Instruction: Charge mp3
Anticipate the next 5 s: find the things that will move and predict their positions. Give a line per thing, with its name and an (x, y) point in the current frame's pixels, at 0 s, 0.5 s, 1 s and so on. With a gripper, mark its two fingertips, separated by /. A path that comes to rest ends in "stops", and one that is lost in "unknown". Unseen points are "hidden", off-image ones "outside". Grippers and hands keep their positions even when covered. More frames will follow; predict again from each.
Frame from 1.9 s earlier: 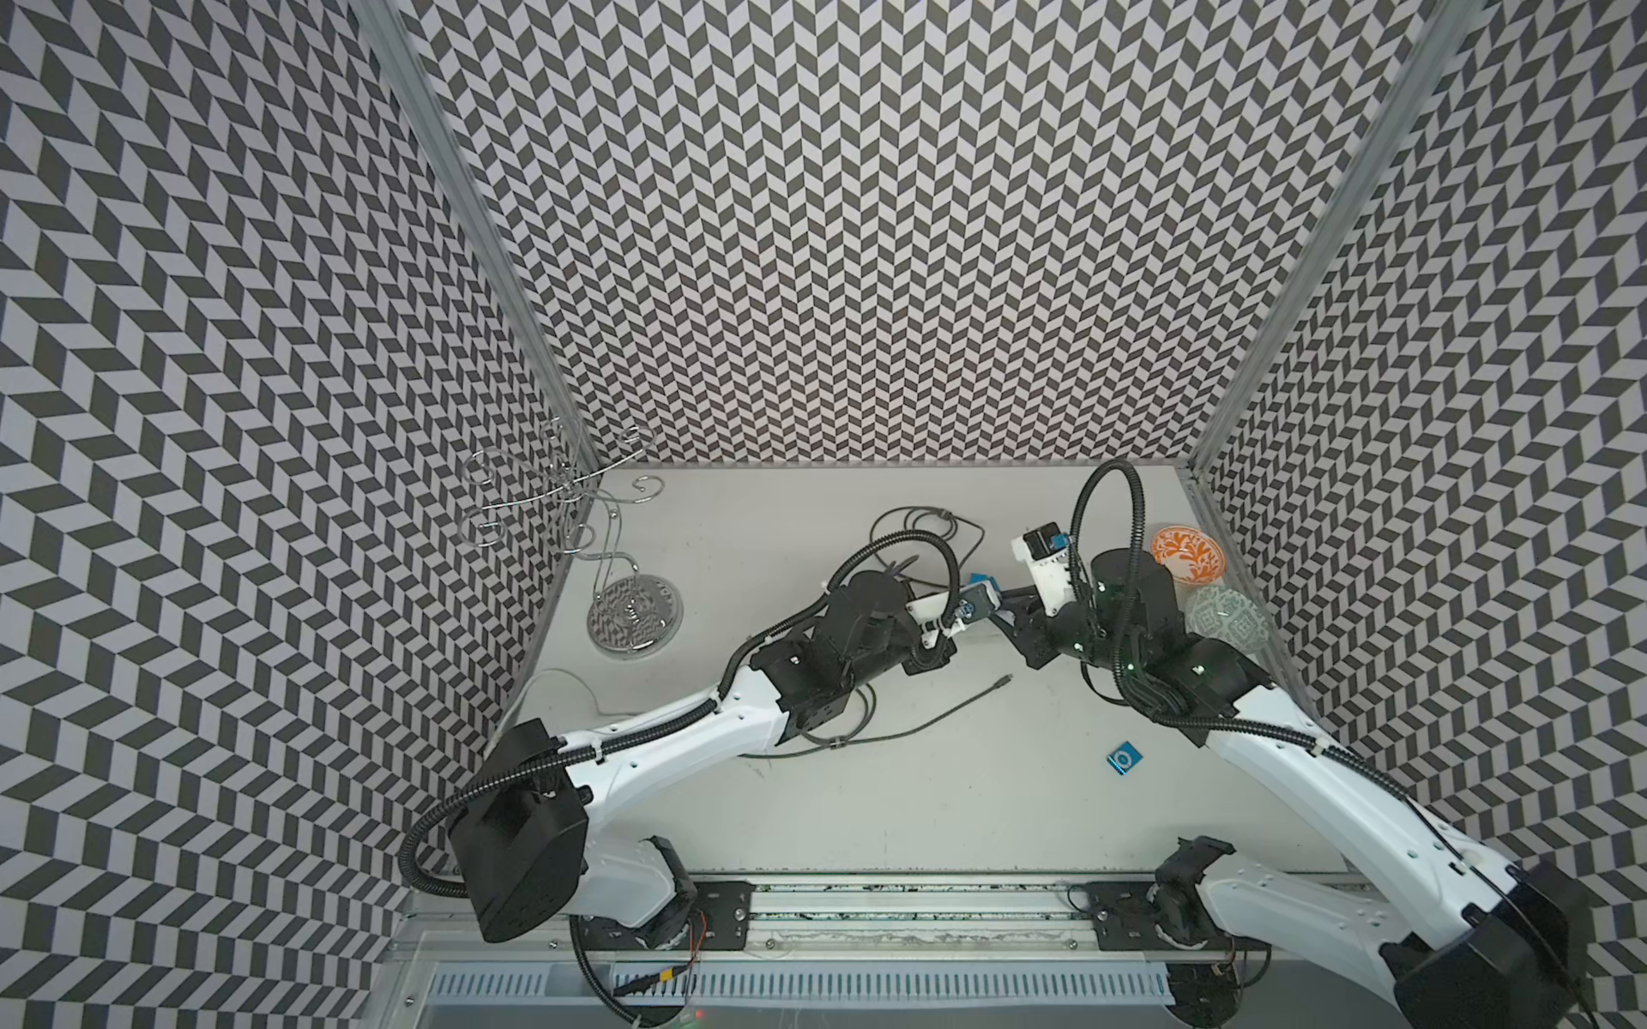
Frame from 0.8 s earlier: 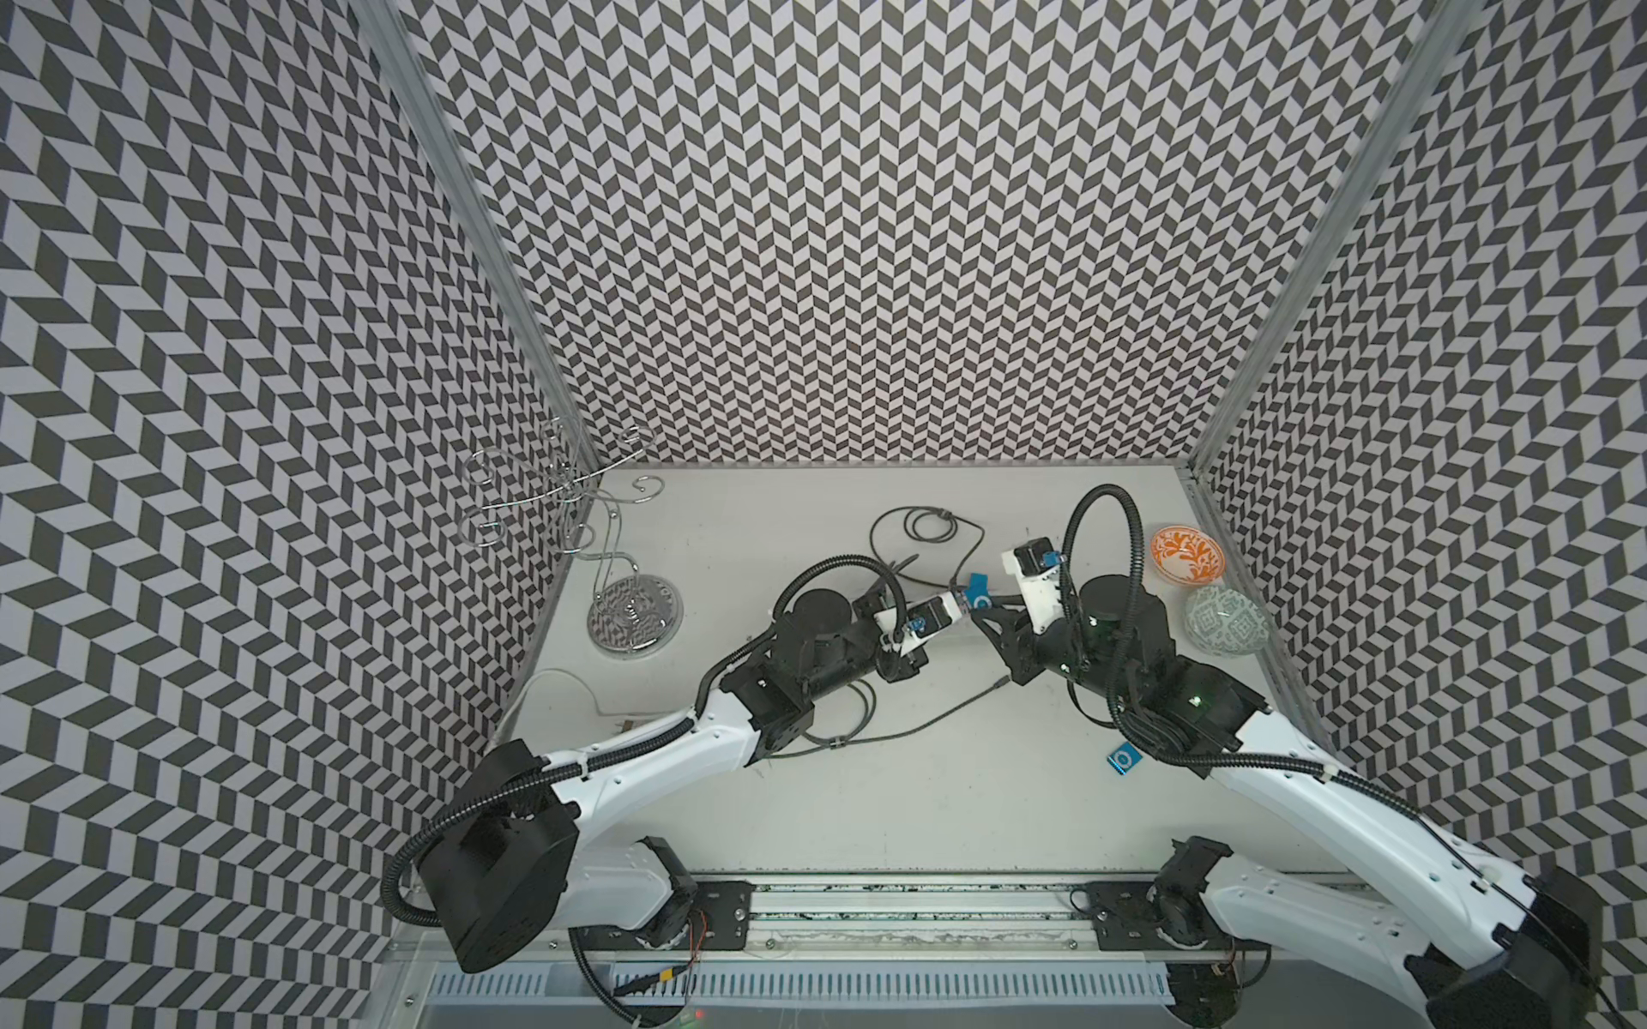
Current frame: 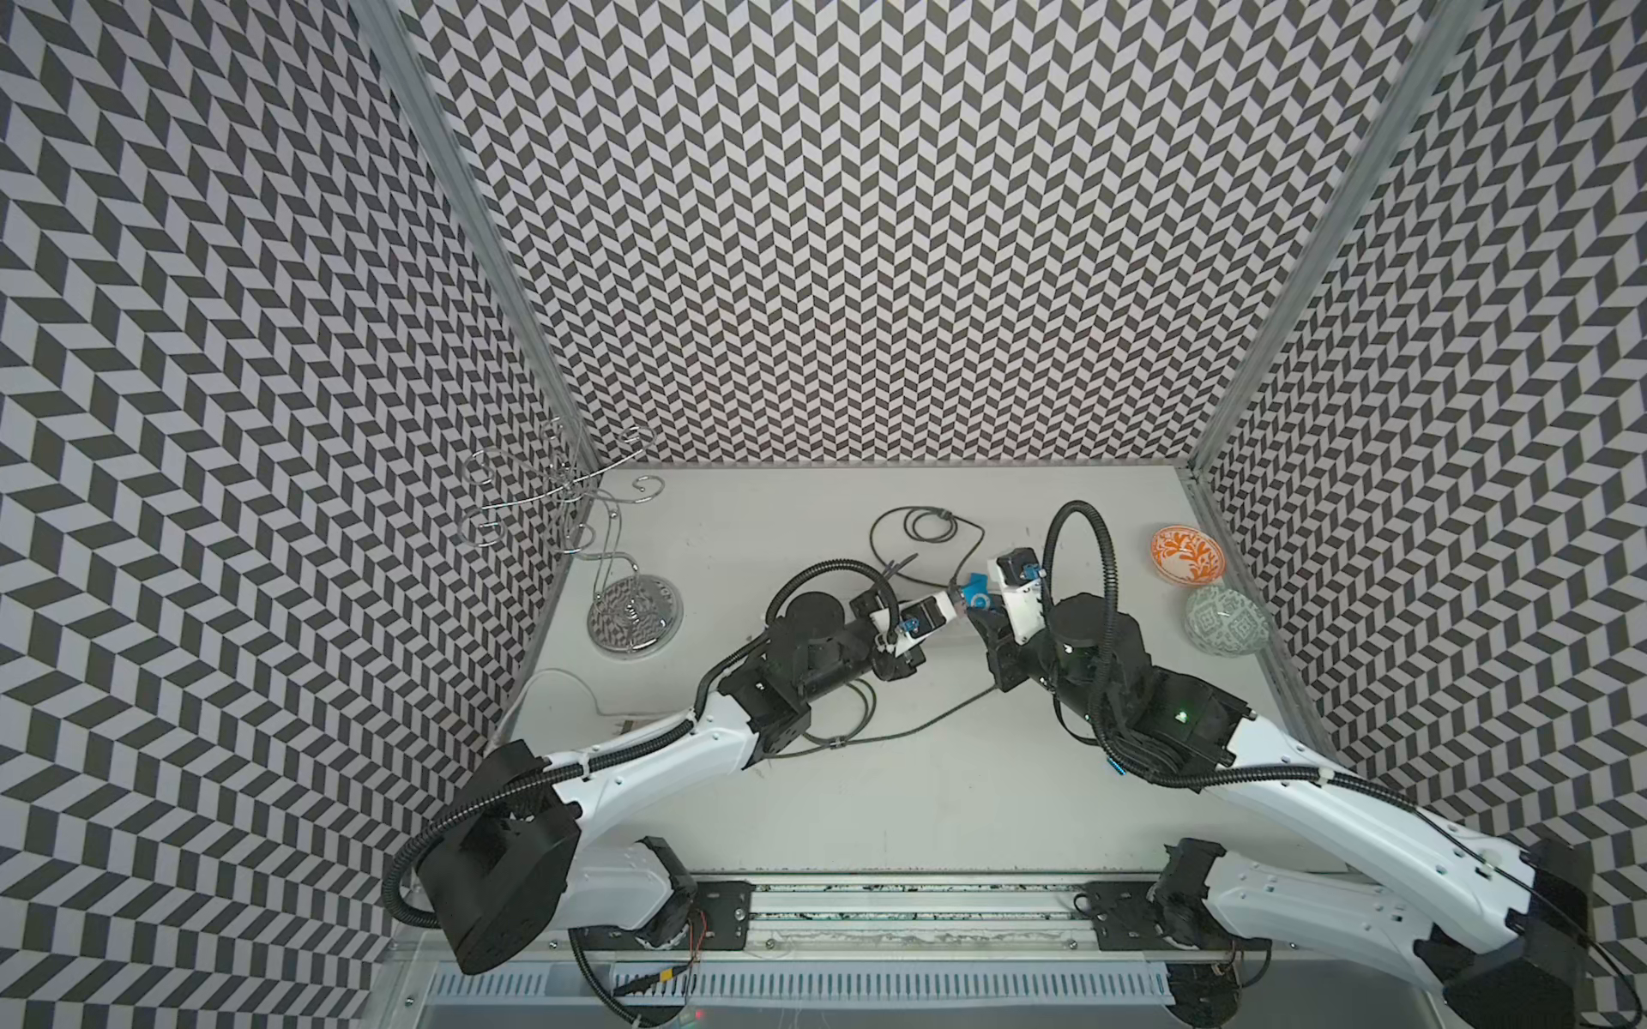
blue mp3 player: (975, 594) (973, 592) (965, 588) (940, 547) (898, 536) (853, 534) (821, 543) hidden (834, 587) stops
dark mp3 cable: (888, 587) (888, 587) (886, 584) (877, 565) (859, 563) (840, 567) (834, 576) stops
robot's left gripper: (945, 597)/(947, 602) (944, 596)/(946, 601) (936, 590)/(938, 594) (918, 544)/(929, 562) (831, 472)/(869, 508) (753, 473)/(801, 500) (743, 496)/(794, 522) (742, 510)/(793, 534) (707, 518)/(765, 535) (683, 511)/(740, 517) (690, 518)/(745, 523)
robot's right gripper: (966, 613)/(983, 603) (964, 612)/(980, 601) (954, 608)/(970, 597) (943, 565)/(959, 558) (893, 465)/(909, 461) (835, 487)/(849, 483) (812, 550)/(824, 545) (802, 581)/(826, 570) (816, 557)/(847, 532) (863, 763)/(873, 723) (841, 776)/(850, 736)

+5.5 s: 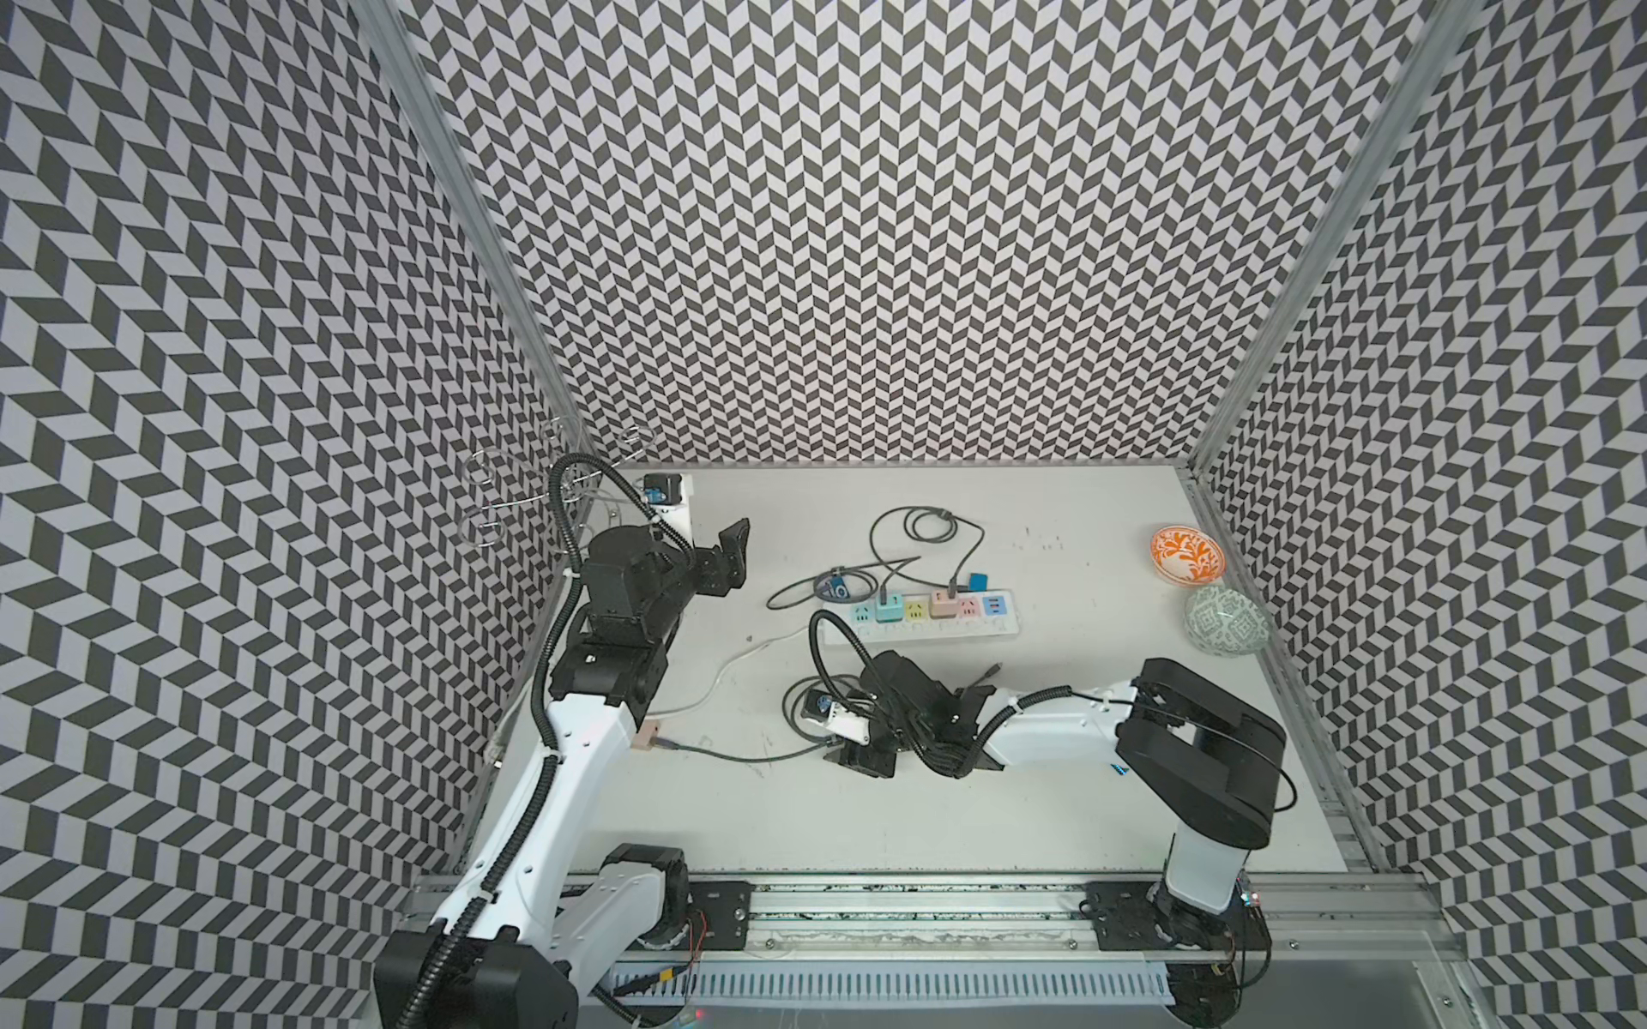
pink USB charger: (643, 736) (651, 733) (709, 728) (757, 715) (757, 715) (757, 715) (757, 719) (762, 723) (764, 725) hidden hidden
grey coiled charger cable: (826, 718) (834, 715) (892, 710) (942, 700) (942, 700) (942, 700) (942, 700) (945, 700) (955, 697) (983, 684) (1014, 671)
robot's left gripper: (691, 518)/(745, 523) (689, 521)/(743, 526) (670, 542)/(723, 534) (687, 632)/(728, 615) (711, 624)/(753, 629) (755, 676)/(779, 717) (742, 684)/(757, 732) (766, 705)/(776, 747) (788, 707)/(794, 734) (870, 664)/(876, 695) (924, 635)/(935, 665)
robot's right gripper: (825, 759)/(832, 720) (843, 746)/(843, 739) (904, 730)/(906, 724) (936, 718)/(948, 688) (922, 714)/(935, 679) (916, 704)/(931, 668) (912, 699)/(930, 660) (913, 693)/(932, 654) (914, 690)/(933, 650) (918, 602)/(950, 567) (934, 619)/(962, 594)

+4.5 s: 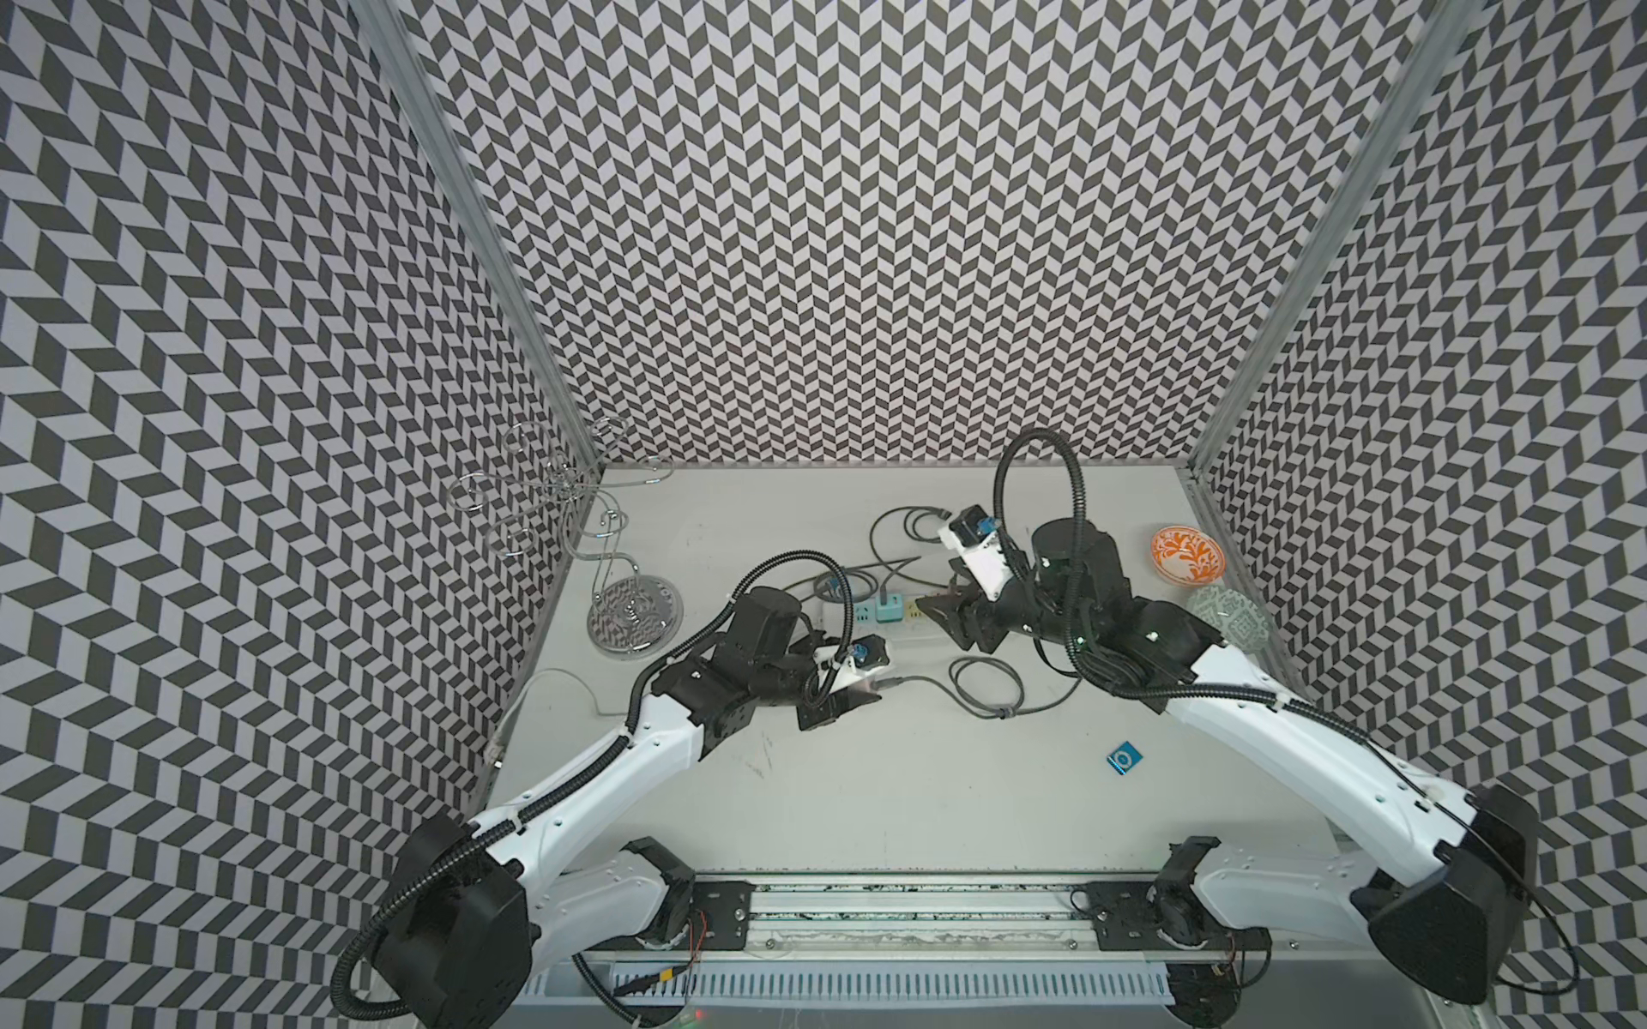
pink USB charger: hidden hidden hidden hidden hidden hidden (955, 605) (998, 576) (1001, 587) (994, 594) (986, 600)
grey coiled charger cable: (983, 684) (1014, 671) (1024, 671) (1026, 667) (1019, 679) (1014, 688) (1024, 684) (1037, 674) (1065, 679) (1070, 673) (1073, 668)
robot's left gripper: (870, 664)/(876, 695) (924, 635)/(935, 665) (918, 623)/(933, 651) (925, 623)/(940, 652) (929, 616)/(945, 645) (930, 618)/(946, 647) (891, 578)/(933, 648) (833, 548)/(879, 610) (814, 545)/(861, 606) (805, 549)/(852, 607) (800, 551)/(847, 607)
robot's right gripper: (918, 602)/(950, 567) (934, 619)/(962, 594) (934, 647)/(965, 624) (937, 632)/(971, 608) (925, 647)/(945, 631) (923, 645)/(931, 638) (960, 612)/(970, 603) (998, 583)/(1005, 570) (1010, 593)/(1013, 579) (1010, 611)/(1011, 597) (988, 605)/(988, 590)

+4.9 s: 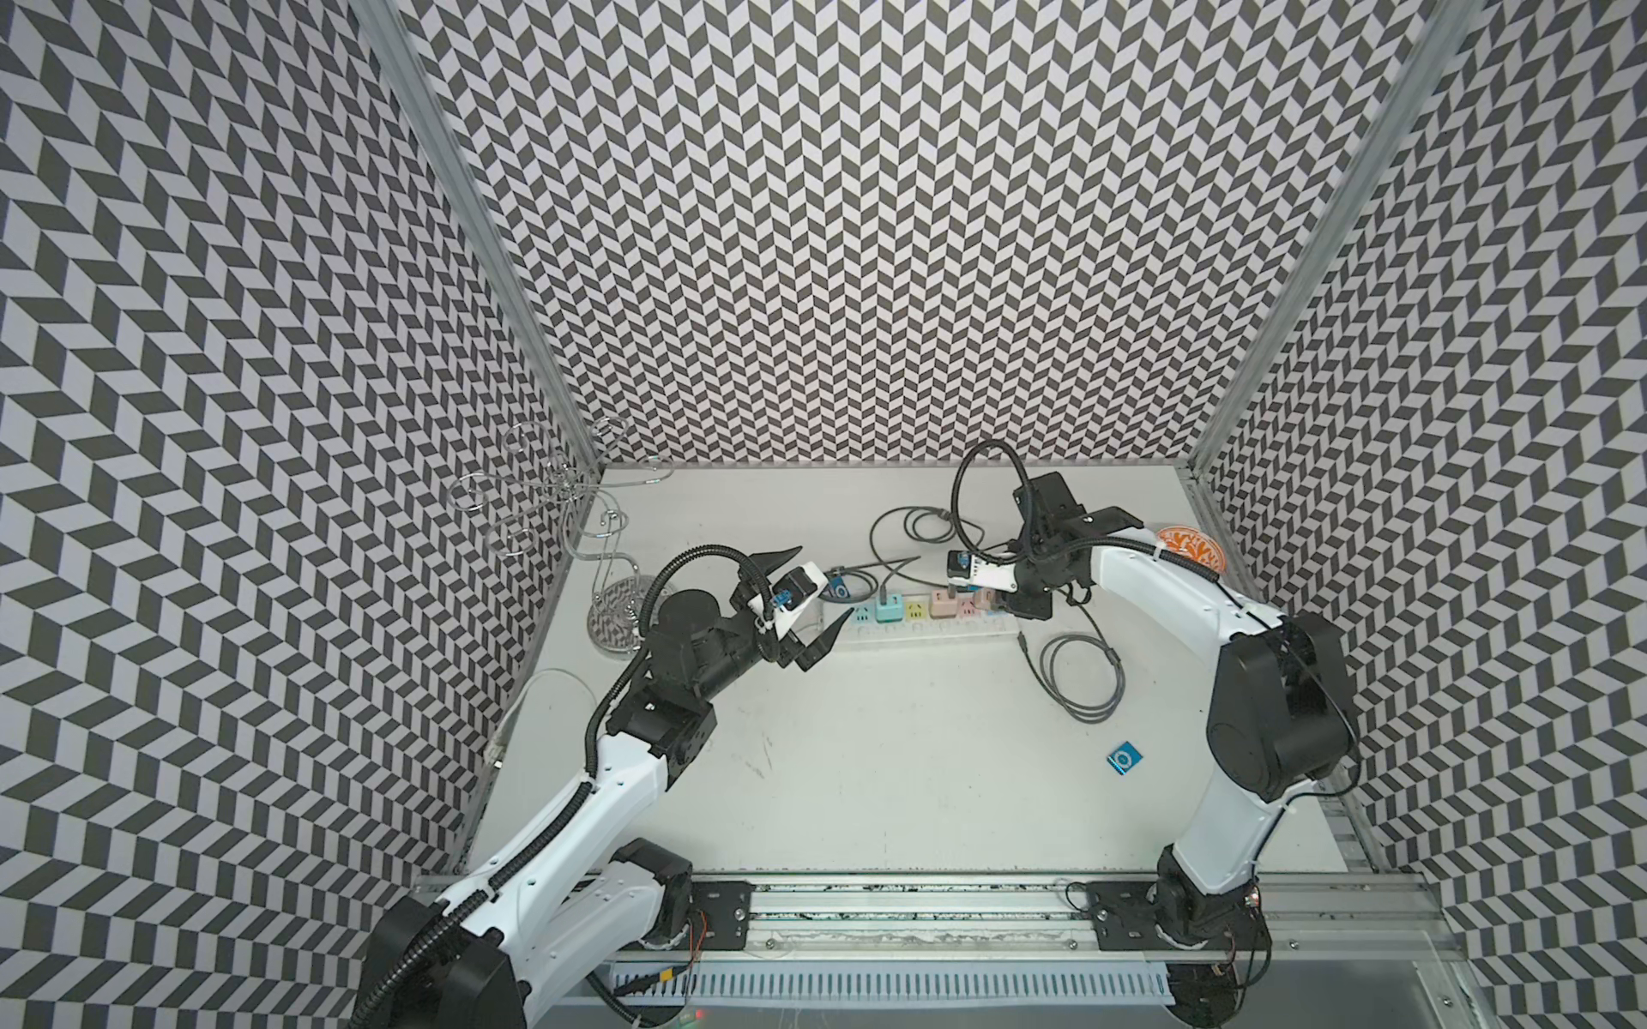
pink USB charger: (988, 599) (975, 603) (969, 606) (966, 612) (962, 619) (960, 617) (959, 615) stops
robot's right gripper: (993, 605)/(993, 590) (982, 613)/(981, 599) (978, 613)/(977, 598) (974, 624)/(972, 610) (971, 629)/(970, 614) (969, 626)/(969, 613) (970, 625)/(970, 611) (968, 611)/(969, 592) (967, 609)/(968, 594) (961, 605)/(970, 573) (971, 611)/(987, 576)

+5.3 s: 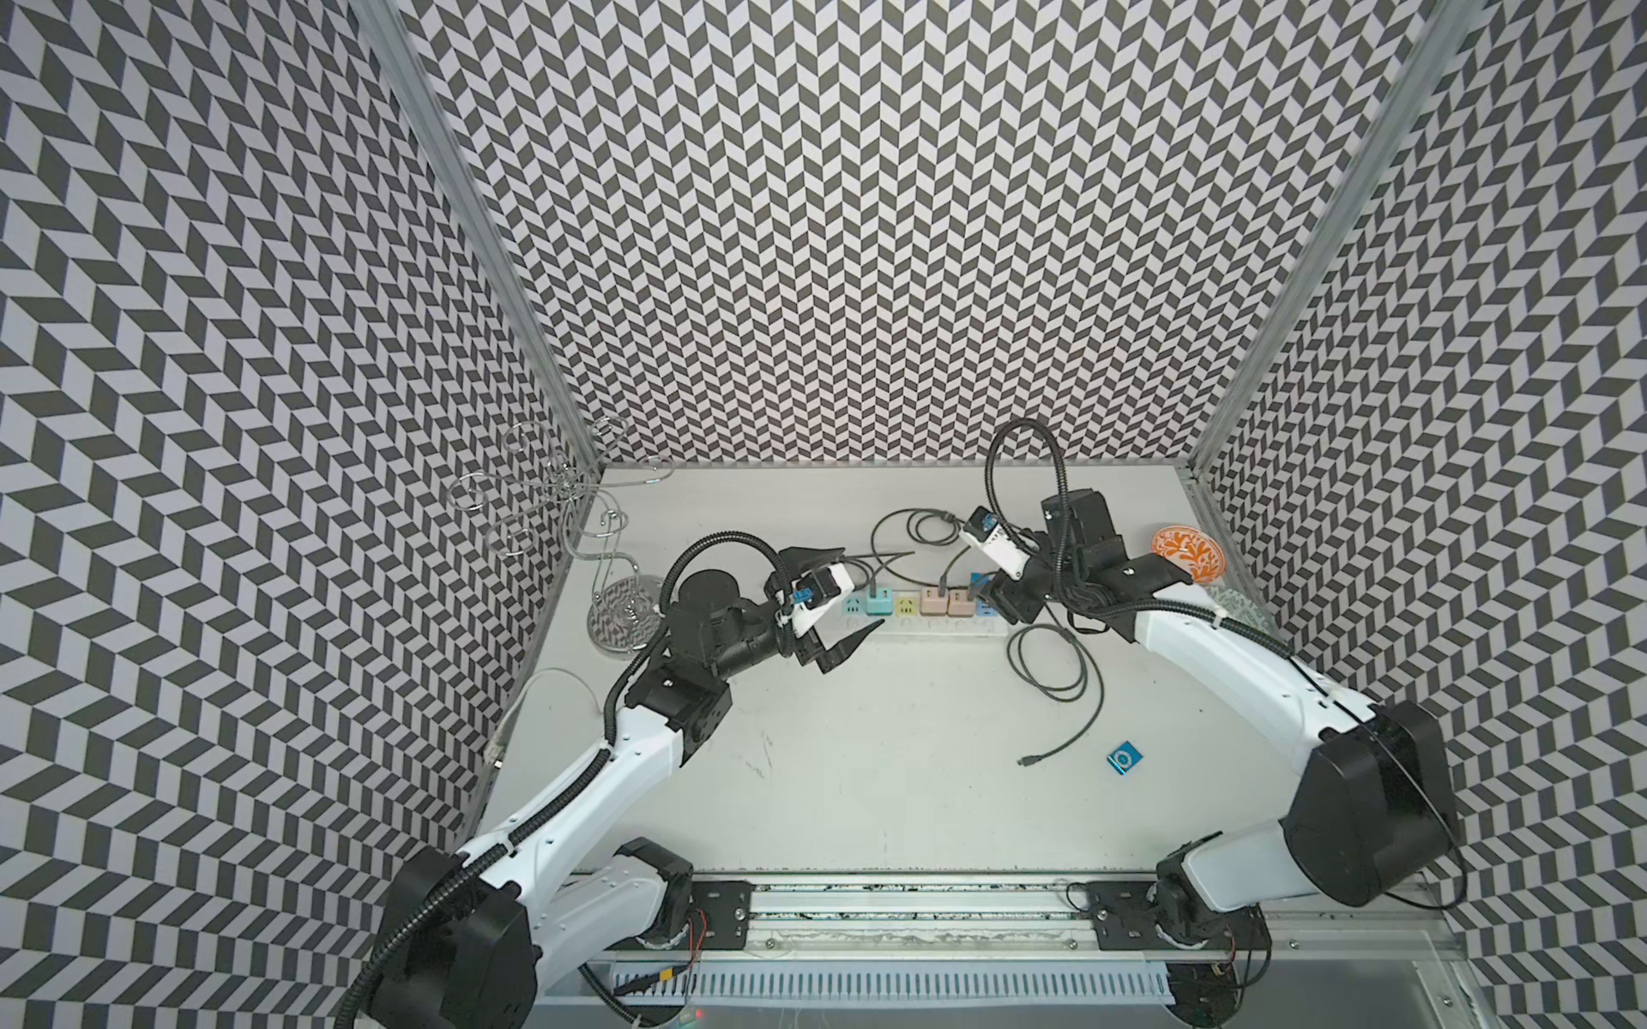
grey coiled charger cable: (1050, 661) (1050, 660) (1049, 657) (1043, 651) (1037, 645) (1032, 640) (1030, 638) (1027, 628) stops
robot's right gripper: (973, 590)/(998, 555) (964, 598)/(982, 585) (954, 593)/(972, 588) (956, 589)/(968, 586) (952, 580)/(959, 579) (945, 592)/(951, 590) (930, 598)/(953, 592) (939, 590)/(970, 582) (1032, 666)/(1066, 676) (1044, 705)/(1071, 719) (1044, 709)/(1059, 715)

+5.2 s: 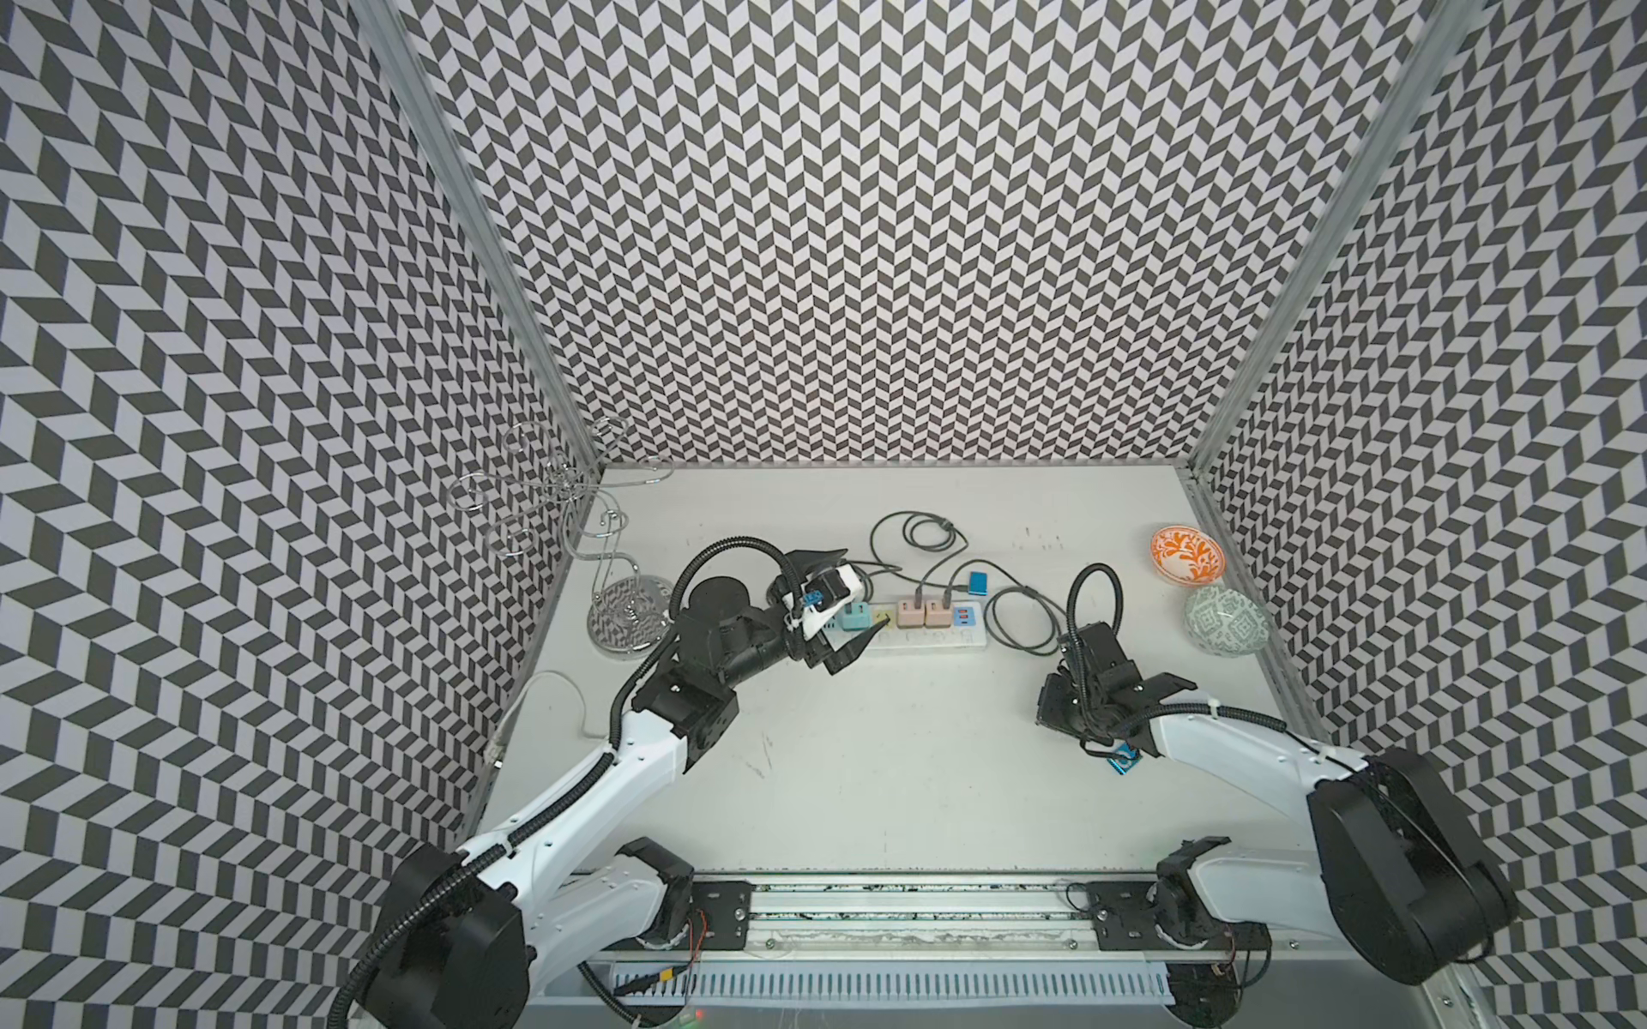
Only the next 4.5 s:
robot's left gripper: (848, 554)/(886, 618) (851, 552)/(889, 615) (852, 550)/(890, 613) (851, 550)/(890, 613) (854, 539)/(895, 603) (917, 561)/(947, 633) (979, 592)/(993, 649) (1005, 597)/(1014, 646) (1034, 617)/(1038, 656) (1046, 633)/(1046, 639)
robot's right gripper: (1043, 708)/(1055, 712) (1034, 705)/(1055, 711) (1024, 710)/(1047, 718) (1033, 711)/(1043, 714) (1042, 715)/(1046, 716) (1060, 622)/(1064, 623) (1043, 611)/(1047, 612) (1037, 627)/(1040, 628) (1045, 640)/(1048, 640) (1041, 653)/(1044, 654)

